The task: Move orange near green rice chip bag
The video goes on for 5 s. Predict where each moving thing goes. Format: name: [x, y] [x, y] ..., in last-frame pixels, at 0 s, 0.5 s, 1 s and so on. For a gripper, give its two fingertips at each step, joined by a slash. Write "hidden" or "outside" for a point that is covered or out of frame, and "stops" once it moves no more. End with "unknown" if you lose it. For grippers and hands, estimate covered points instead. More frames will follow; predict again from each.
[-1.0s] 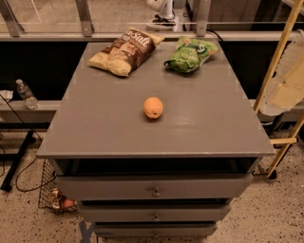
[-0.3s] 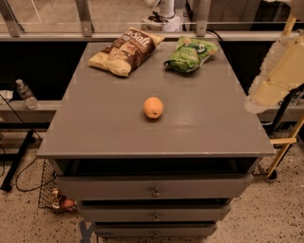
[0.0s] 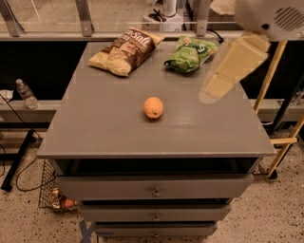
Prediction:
orange: [153, 108] [153, 108] [153, 108] [153, 108] [153, 108] [153, 108] [152, 110] [155, 113] [169, 113] [186, 111] [194, 106]
robot gripper with yellow fingers: [205, 99]/[214, 7] [154, 101]/[162, 27] [137, 107]/[146, 46] [138, 117]/[148, 65] [138, 126]/[151, 84] [145, 128]/[157, 91] [150, 126]/[157, 100] [158, 124]/[161, 106] [172, 124]/[175, 106] [189, 123]/[193, 105] [195, 119]/[200, 101]

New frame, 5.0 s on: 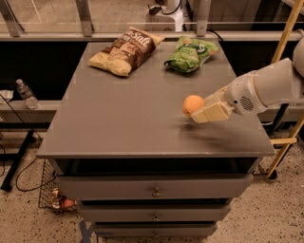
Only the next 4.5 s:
orange: [194, 106] [204, 79] [208, 69] [207, 67] [207, 65] [203, 70] hidden hidden hidden hidden
robot gripper with yellow fingers: [195, 119]/[200, 101] [205, 91]/[211, 75] [207, 80]/[213, 65] [207, 76]/[211, 63] [206, 72]/[209, 61] [204, 79]/[205, 65] [204, 80]/[202, 61] [201, 82]/[199, 56] [191, 84]/[198, 55] [195, 82]/[199, 51]

